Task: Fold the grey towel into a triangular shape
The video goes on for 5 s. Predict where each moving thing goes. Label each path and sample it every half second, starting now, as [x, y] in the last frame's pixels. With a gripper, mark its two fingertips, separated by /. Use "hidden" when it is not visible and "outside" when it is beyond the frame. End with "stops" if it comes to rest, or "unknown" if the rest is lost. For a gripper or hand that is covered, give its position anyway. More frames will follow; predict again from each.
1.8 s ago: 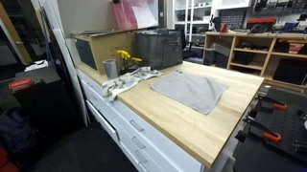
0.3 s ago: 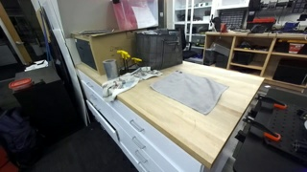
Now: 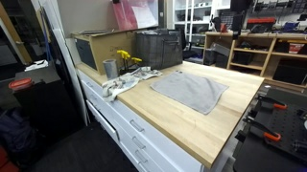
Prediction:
gripper: [237, 36]/[235, 40] [232, 43]/[229, 47] [232, 43]/[229, 47] [229, 44]/[227, 49] [213, 55]/[208, 59] [208, 63]/[203, 68] [200, 65]/[194, 69] [178, 74]/[172, 77] [165, 76]/[160, 81] [155, 79]/[150, 84] [154, 81]/[150, 86]

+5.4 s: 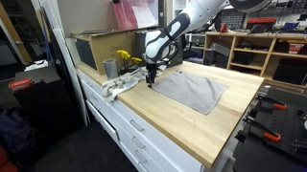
grey towel: [190, 90] [191, 90] [193, 90] [195, 90] [198, 91] [201, 92] [203, 91] [204, 91] [206, 91] stops
gripper: [152, 84]/[150, 87] [152, 85]/[152, 85] [156, 80]/[155, 80] [166, 76]/[166, 76] [186, 80]/[185, 80] [206, 83]/[205, 83] [213, 79]/[212, 80] [221, 81]/[221, 81] [227, 82]/[227, 82] [231, 80]/[226, 81] [217, 72]/[206, 74]

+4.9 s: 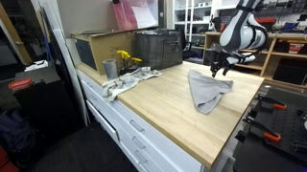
gripper: [224, 75]/[214, 76] [193, 73]/[184, 76] [188, 87]/[182, 92] [195, 92]/[194, 100] [193, 96]/[193, 104] [196, 99]/[196, 107] [198, 103]/[199, 113] [198, 103]/[199, 113] [199, 104]/[199, 109] [198, 101]/[198, 103] [196, 89]/[195, 91]

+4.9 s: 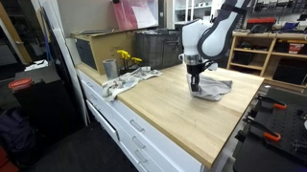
grey towel: [208, 86] [207, 84] [206, 82] [206, 79] stops
gripper: [196, 91]/[196, 92] [195, 81]/[194, 82] [196, 72]/[195, 73] [195, 66]/[195, 67] [195, 61]/[195, 62] [196, 56]/[195, 60] [193, 55]/[190, 64] [189, 68]/[184, 75] [191, 75]/[186, 81] [193, 78]/[188, 83] [190, 81]/[188, 82]

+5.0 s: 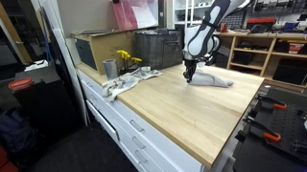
grey towel: [207, 79] [207, 79] [207, 79] [204, 80] [202, 80] [198, 82] [188, 88] [188, 91] [194, 90] [201, 88] [202, 88]
gripper: [190, 81]/[188, 82] [186, 81]/[186, 81] [191, 77]/[188, 80] [194, 81]/[189, 85] [192, 82]/[192, 83] [182, 79]/[182, 80] [175, 89]/[174, 90] [187, 99]/[187, 100] [204, 98]/[205, 99] [217, 91]/[218, 92] [207, 83]/[209, 88]

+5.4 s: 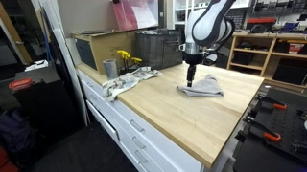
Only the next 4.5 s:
grey towel: [203, 88] [203, 88] [204, 88] [200, 89] [195, 89] [194, 87] [196, 86] [202, 85] stops
gripper: [191, 80]/[190, 86] [184, 84]/[178, 90] [187, 89]/[182, 94] [184, 93]/[183, 94] [177, 89]/[176, 90] [181, 79]/[180, 79] [192, 76]/[191, 76] [207, 75]/[206, 75] [211, 70]/[206, 73] [208, 62]/[198, 68]

